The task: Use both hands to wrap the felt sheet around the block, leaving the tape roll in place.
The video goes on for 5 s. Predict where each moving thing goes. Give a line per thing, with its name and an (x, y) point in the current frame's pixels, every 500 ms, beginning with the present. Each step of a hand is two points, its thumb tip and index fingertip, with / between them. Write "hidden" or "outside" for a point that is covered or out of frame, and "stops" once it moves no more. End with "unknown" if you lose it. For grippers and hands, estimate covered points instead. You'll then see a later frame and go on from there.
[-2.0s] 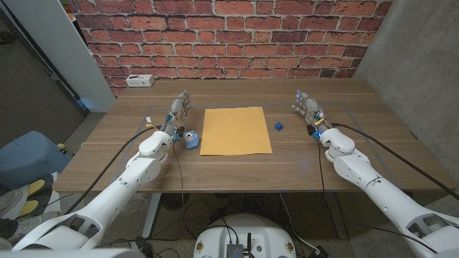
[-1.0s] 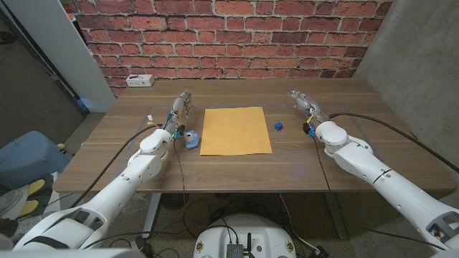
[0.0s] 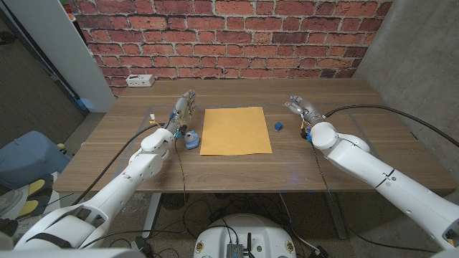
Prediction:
small blue block: (278, 126) (278, 126) (278, 126) (278, 126) (278, 126) (278, 126) (278, 126) (278, 126) (278, 125) (275, 122) (266, 120)
right robot hand: (285, 104)/(291, 97) (282, 109)/(289, 102) (280, 113)/(286, 106) (278, 117)/(284, 108) (276, 120)/(280, 111) (275, 123)/(278, 115) (276, 128)/(278, 118) (277, 128)/(278, 121) (278, 129)/(277, 123) (276, 126)/(273, 119) (268, 125)/(263, 118)

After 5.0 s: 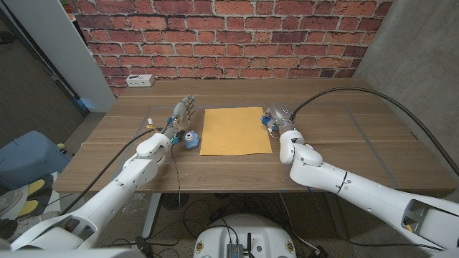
small blue block: (266, 120) (256, 122) (247, 125) (241, 128) (235, 131) (232, 134) stops
left robot hand: (189, 100)/(193, 96) (187, 102)/(192, 97) (186, 103)/(191, 99) (185, 104)/(190, 99) (184, 104)/(189, 99) (184, 105)/(189, 100) (184, 105)/(189, 100) (187, 106)/(191, 100) (199, 108)/(197, 102) (209, 117)/(204, 108) (213, 127)/(211, 117)
right robot hand: (268, 125)/(263, 118) (259, 127)/(253, 119) (250, 129)/(244, 122) (245, 131)/(238, 125) (239, 134)/(232, 128) (237, 137)/(229, 132) (238, 138)/(231, 131) (239, 138)/(232, 129) (240, 138)/(237, 128) (248, 141)/(246, 130) (255, 147)/(254, 135)

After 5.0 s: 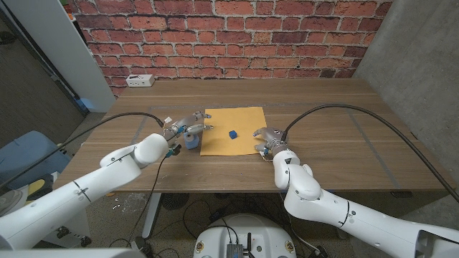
orange felt sheet: (235, 131) (235, 131) (235, 131) (235, 131) (235, 131) (235, 130) (232, 130) (228, 133) (230, 131) (228, 134) (227, 136)
left robot hand: (213, 127)/(211, 117) (214, 136)/(213, 123) (212, 142)/(212, 129) (209, 148)/(210, 134) (207, 152)/(208, 138) (212, 156)/(212, 140) (207, 150)/(210, 138) (204, 145)/(206, 138) (213, 145)/(203, 136) (220, 148)/(207, 139) (219, 154)/(211, 138)
right robot hand: (255, 147)/(254, 135) (262, 152)/(260, 138) (265, 153)/(263, 140) (265, 153)/(264, 140) (265, 153)/(263, 140) (265, 152)/(263, 140) (264, 150)/(261, 141) (261, 148)/(257, 143) (260, 148)/(258, 144) (261, 148)/(258, 144) (263, 145)/(261, 141)

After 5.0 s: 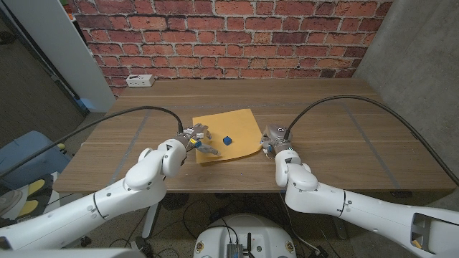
orange felt sheet: (227, 136) (226, 136) (225, 135) (226, 135) (226, 135) (224, 134) (224, 133) (226, 131) (224, 131) (218, 127) (213, 123)
left robot hand: (219, 154)/(211, 138) (221, 160)/(214, 140) (219, 162)/(214, 142) (216, 162)/(212, 144) (212, 163)/(210, 146) (212, 159)/(209, 147) (211, 156)/(208, 145) (209, 147)/(206, 138) (203, 143)/(197, 135) (198, 140)/(189, 132) (193, 136)/(183, 129)
right robot hand: (263, 145)/(261, 141) (262, 142)/(260, 137) (262, 140)/(259, 135) (261, 139)/(259, 134) (261, 138)/(259, 133) (261, 137)/(259, 132) (262, 136)/(260, 131) (265, 134)/(263, 129) (266, 131)/(264, 126) (260, 126)/(260, 120) (253, 121)/(253, 115)

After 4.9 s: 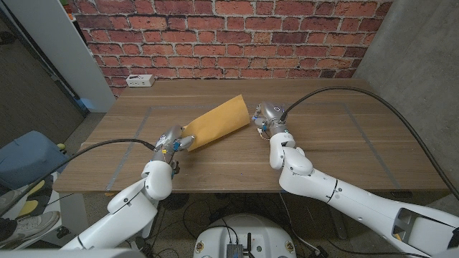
orange felt sheet: (214, 124) (212, 119) (210, 117) (212, 117) (213, 123) (213, 126) (212, 128) (206, 130) (203, 130) (201, 131) (198, 133)
light blue tape dispenser: hidden (179, 143) (179, 140) (178, 144) (178, 145) (177, 146) (177, 147) (171, 151) (168, 153) stops
left robot hand: (194, 138)/(184, 130) (191, 130)/(180, 125) (192, 127)/(181, 122) (200, 125)/(188, 118) (209, 128)/(198, 118) (211, 128)/(199, 118) (211, 127)/(198, 118) (207, 119)/(196, 123) (191, 106)/(194, 116) (182, 105)/(187, 113) (175, 107)/(180, 111)
right robot hand: (255, 121)/(255, 115) (249, 120)/(248, 113) (239, 118)/(236, 111) (234, 117)/(231, 110) (234, 117)/(232, 112) (232, 121)/(230, 116) (228, 125)/(227, 120) (220, 126)/(220, 121) (215, 126)/(215, 122) (210, 126)/(209, 123) (205, 127)/(203, 123)

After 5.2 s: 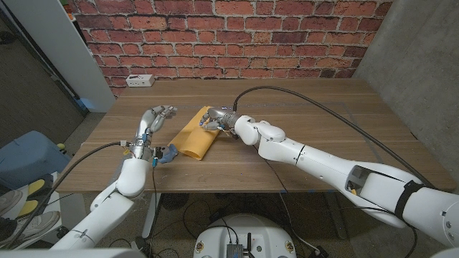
orange felt sheet: (197, 133) (196, 133) (199, 129) (206, 125) (219, 125) (233, 125) (238, 127) stops
left robot hand: (172, 108)/(176, 110) (175, 111)/(179, 113) (183, 119)/(184, 117) (185, 121)/(185, 119) (189, 120)/(189, 118) (193, 120)/(193, 116) (207, 122)/(208, 119) (220, 128)/(219, 125) (226, 132)/(222, 129) stops
right robot hand: (203, 127)/(201, 123) (199, 129)/(196, 125) (200, 128)/(198, 123) (207, 128)/(204, 122) (217, 129)/(215, 123) (227, 130)/(226, 125) (230, 132)/(229, 127) (230, 132)/(229, 127) (231, 131)/(230, 126) (234, 130)/(233, 124) (238, 130)/(238, 125)

